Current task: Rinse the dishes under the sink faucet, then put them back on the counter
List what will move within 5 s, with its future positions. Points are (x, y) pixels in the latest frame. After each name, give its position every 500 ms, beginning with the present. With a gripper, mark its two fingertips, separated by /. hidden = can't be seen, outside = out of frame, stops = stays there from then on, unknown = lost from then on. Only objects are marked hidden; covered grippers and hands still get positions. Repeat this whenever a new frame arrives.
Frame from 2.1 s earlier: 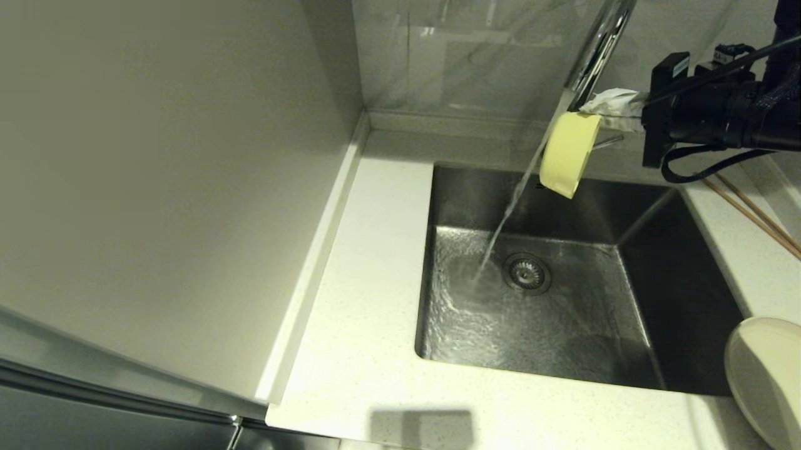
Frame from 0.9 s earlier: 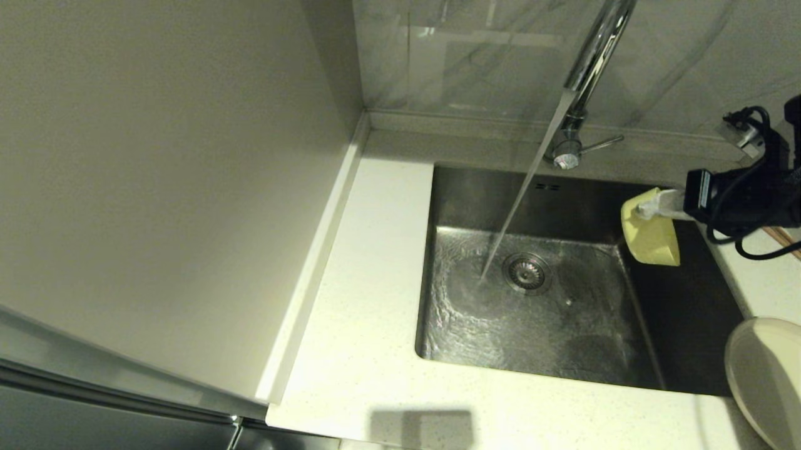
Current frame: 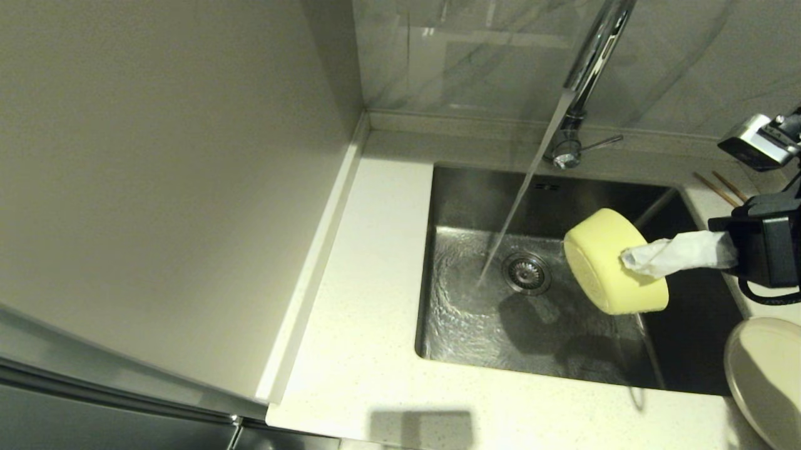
yellow bowl: (615, 262) (591, 266) (562, 248) (539, 232) (529, 221) (519, 211) (517, 209) (530, 220) (573, 253) (604, 214) (619, 190)
robot's right gripper: (621, 257)/(621, 257) (603, 294)/(603, 292) (573, 259)/(573, 258) (543, 265)/(543, 263) (527, 242)/(528, 241) (519, 230)/(519, 229) (516, 226)/(517, 225) (526, 233)/(526, 232) (570, 271)/(570, 270) (600, 197)/(601, 198) (628, 158)/(628, 159)

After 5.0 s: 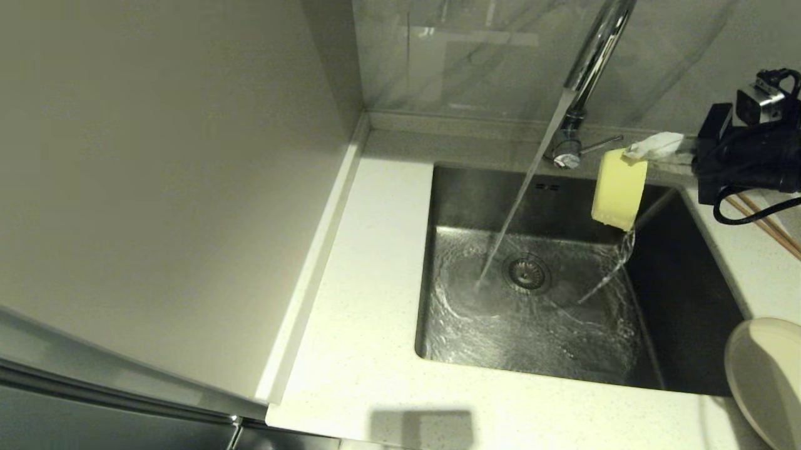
yellow bowl: (619, 190) (637, 167) (666, 139) (684, 115) (693, 116) (694, 128) (694, 141) (693, 155) (713, 208) (734, 263) (755, 238)
robot's right gripper: (628, 158)/(628, 159) (655, 128)/(654, 129) (678, 118)/(678, 120) (718, 70)/(717, 72) (733, 59)/(732, 61) (722, 101)/(720, 103) (730, 95)/(729, 97) (725, 107)/(724, 109) (757, 28)/(756, 30) (730, 208)/(731, 210) (738, 206)/(740, 207)

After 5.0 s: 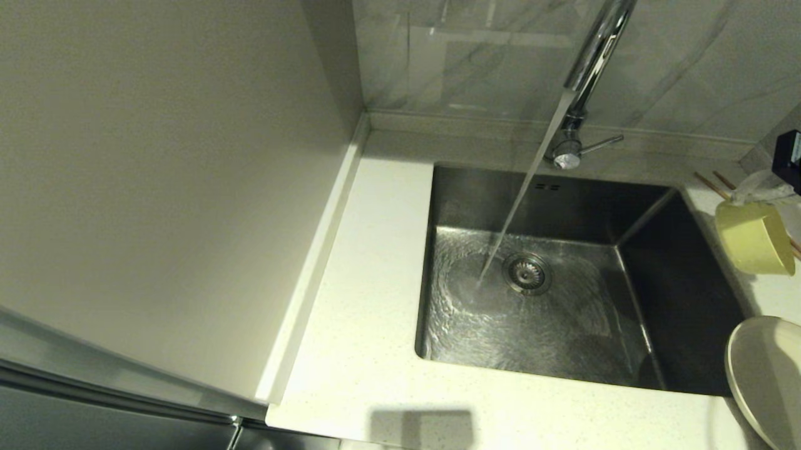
yellow bowl: (755, 238) (777, 240) (776, 245) (773, 250) stops
robot's right gripper: (738, 206)/(740, 207) (763, 238)/(764, 238) (749, 243)/(751, 243) (752, 252)/(754, 252) (741, 249)/(768, 245) (722, 213)/(776, 203) (693, 179)/(740, 164) (701, 176)/(702, 176) (635, 174)/(637, 174) (611, 163)/(612, 163) (604, 153)/(606, 153)

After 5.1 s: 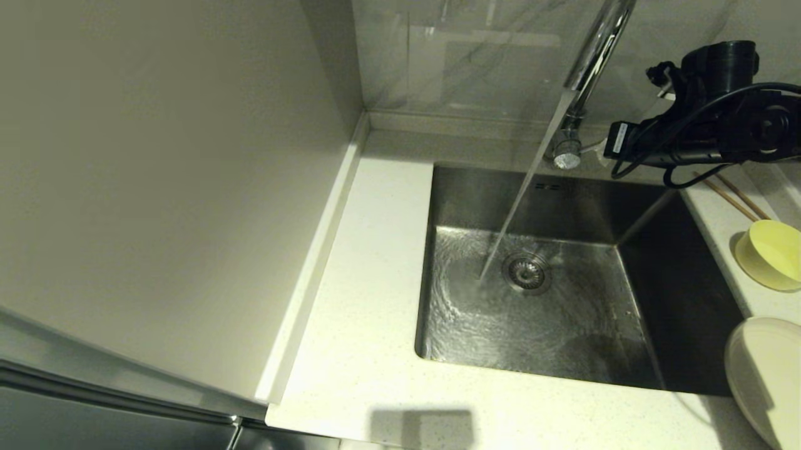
robot's right gripper: (603, 151)/(604, 151) (600, 139)/(601, 139) (618, 132)/(619, 133) (729, 191)/(730, 191) outside outside outside outside outside stops

